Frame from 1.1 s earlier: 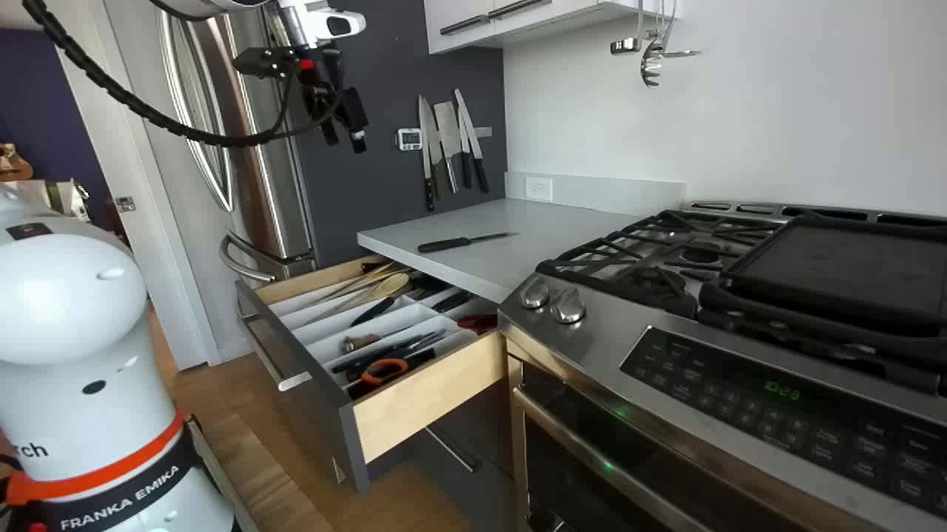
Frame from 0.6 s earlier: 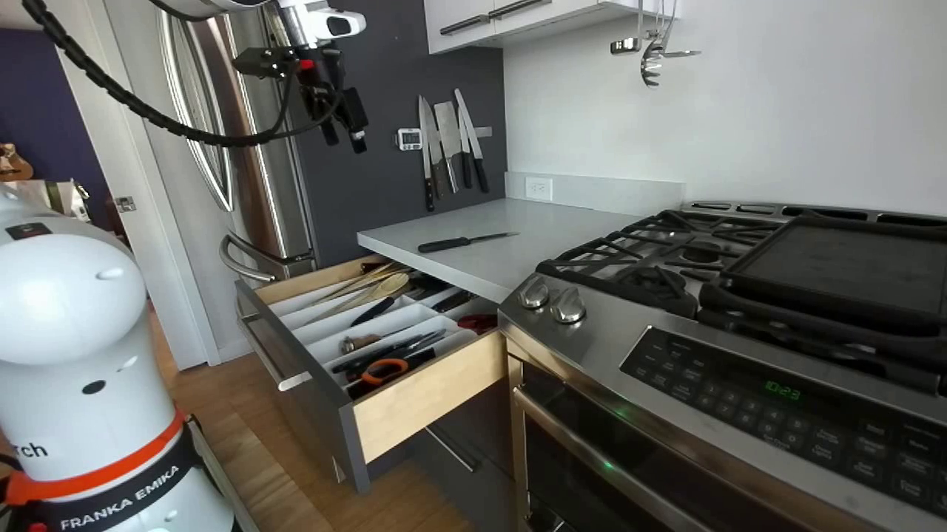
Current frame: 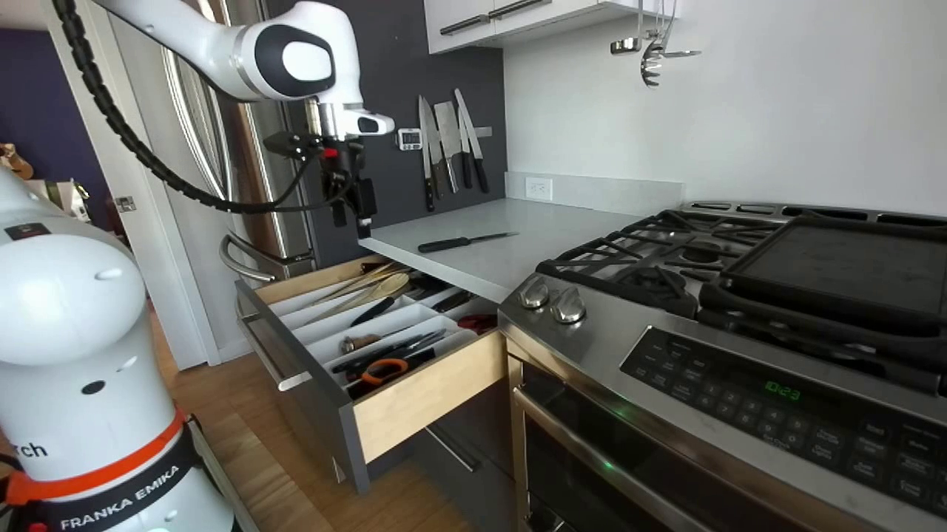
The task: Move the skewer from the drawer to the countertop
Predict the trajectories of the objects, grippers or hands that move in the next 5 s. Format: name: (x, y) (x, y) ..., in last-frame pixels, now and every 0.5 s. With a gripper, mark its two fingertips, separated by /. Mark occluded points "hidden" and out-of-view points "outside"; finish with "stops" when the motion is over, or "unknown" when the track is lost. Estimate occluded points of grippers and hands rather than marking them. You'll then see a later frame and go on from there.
wooden-handled metal skewer: (368, 338) (368, 338) (368, 338) (368, 338) (368, 338) (368, 338) (368, 338) (368, 336) (366, 319) (356, 284) (345, 249)
gripper: (365, 238)/(343, 228) (372, 299)/(352, 285) (362, 328)/(342, 314) (363, 327)/(343, 312) (368, 329)/(350, 316) (373, 338)/(360, 327) (373, 348)/(363, 339) (371, 348)/(365, 343) (366, 329)/(360, 325) (344, 305)/(337, 301) (303, 266)/(295, 262)

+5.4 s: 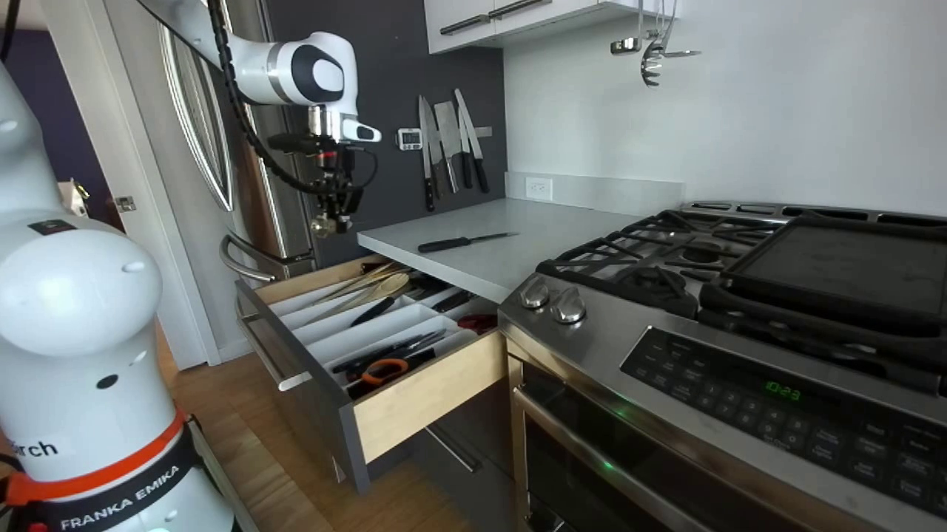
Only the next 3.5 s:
wooden-handled metal skewer: (337, 222) (409, 218) (447, 225) (468, 237) (475, 242) stops
gripper: (343, 232)/(335, 231) (425, 215)/(419, 214) (458, 237)/(453, 236) (472, 246)/(467, 245) (477, 248)/(468, 245) (477, 232)/(459, 228) (450, 204)/(430, 203) (412, 186)/(388, 189)

